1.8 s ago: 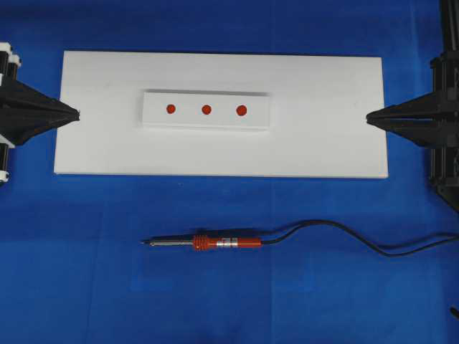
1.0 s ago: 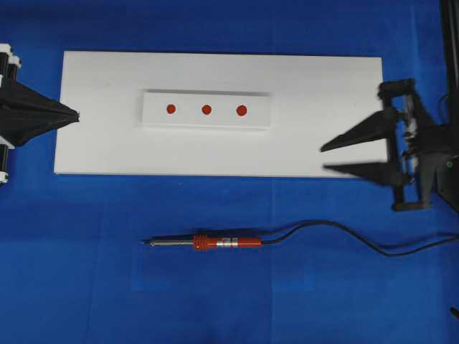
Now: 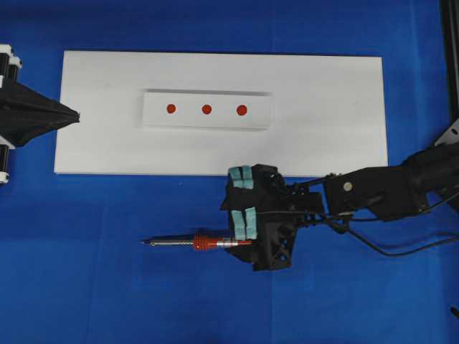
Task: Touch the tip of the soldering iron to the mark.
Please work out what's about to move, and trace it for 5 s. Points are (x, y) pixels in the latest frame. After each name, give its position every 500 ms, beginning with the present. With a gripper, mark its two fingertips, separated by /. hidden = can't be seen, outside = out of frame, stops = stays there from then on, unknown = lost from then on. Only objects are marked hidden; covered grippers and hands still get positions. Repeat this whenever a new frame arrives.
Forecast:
red-handled soldering iron: (203, 243) (203, 242) (203, 240) (206, 237) (208, 234) (212, 207) (216, 180) (218, 115) (215, 81) (240, 89) (244, 94)
robot's right gripper: (228, 254)/(228, 210) (216, 263)/(218, 221) (216, 248)/(216, 242) (210, 249)/(210, 243) (225, 240)/(225, 234) (234, 237)/(234, 230) (233, 203)/(233, 196) (236, 121)/(236, 114) (229, 82)/(229, 75) (254, 95)/(255, 88) (262, 97)/(262, 91)

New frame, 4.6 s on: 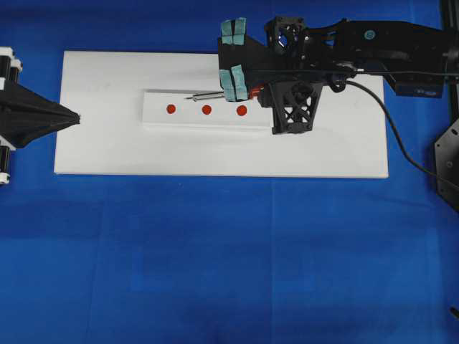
red-handled soldering iron: (248, 92) (243, 94) (238, 96) (233, 98) (231, 101) (229, 104) (227, 107) (227, 106) (227, 106) (226, 105) (230, 95)
robot's right gripper: (261, 97)/(261, 90) (262, 97)/(262, 91) (259, 97)/(259, 90) (244, 101)/(245, 95) (241, 104)/(241, 99) (241, 105)/(241, 99) (240, 111)/(241, 105) (241, 110)/(241, 104) (241, 109)/(241, 103) (241, 109)/(242, 103) (242, 97)/(242, 91)

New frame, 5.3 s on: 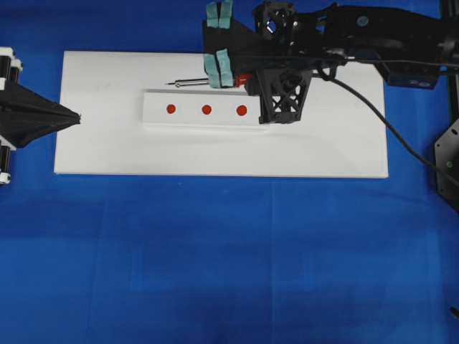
red-handled soldering iron: (236, 80) (252, 82) (268, 85) (286, 88) (268, 102) (266, 104) (263, 106) (262, 107) (262, 107) (261, 107) (264, 89)
robot's right gripper: (249, 83)/(249, 77) (251, 82)/(252, 76) (289, 92)/(290, 85) (298, 93)/(299, 87) (283, 105)/(283, 99) (278, 110)/(278, 104) stops

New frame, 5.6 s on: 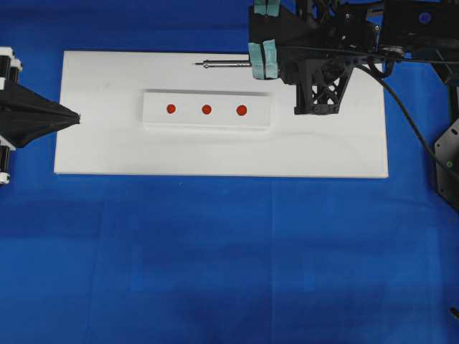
red-handled soldering iron: (268, 64) (287, 70) (302, 75) (307, 85) (304, 100) (302, 104) (301, 108) (300, 110) (299, 110) (301, 100) (304, 83)
robot's right gripper: (280, 70)/(280, 63) (286, 73)/(287, 66) (323, 81)/(324, 74) (325, 92)/(325, 86) (315, 109)/(316, 103) (314, 115)/(315, 109) (314, 115)/(315, 109) (314, 115)/(315, 109) (314, 116)/(315, 110) (314, 116)/(315, 110) (312, 113)/(313, 107)

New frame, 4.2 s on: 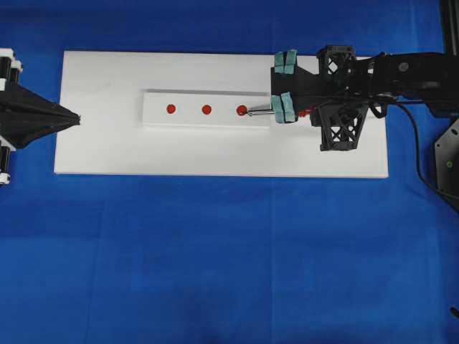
red-handled soldering iron: (299, 110) (302, 93) (305, 76) (309, 60) (307, 65) (307, 116) (307, 192) (308, 234) (253, 223) (210, 230) (207, 237)
robot's right gripper: (314, 116)/(315, 110) (314, 116)/(314, 110) (309, 98)/(310, 92) (326, 65)/(327, 58) (323, 65)/(325, 58) (322, 125)/(323, 117) (328, 209)/(329, 202) (329, 239)/(330, 231) (270, 230)/(271, 223) (224, 236)/(226, 229) (222, 238)/(223, 231)

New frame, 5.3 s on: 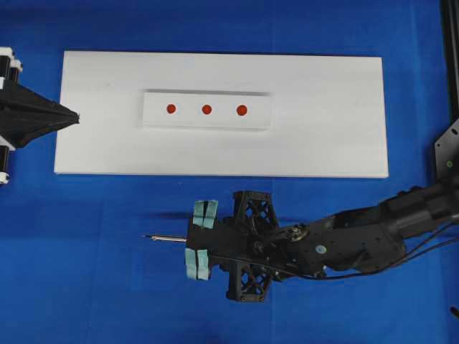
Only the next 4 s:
robot's right gripper: (219, 247)/(221, 240) (218, 253)/(219, 247) (218, 254)/(219, 248) (216, 268)/(223, 227) (220, 262)/(230, 215) (242, 252)/(256, 200) (234, 208)/(249, 158) (229, 146)/(247, 99) (282, 130)/(301, 80)

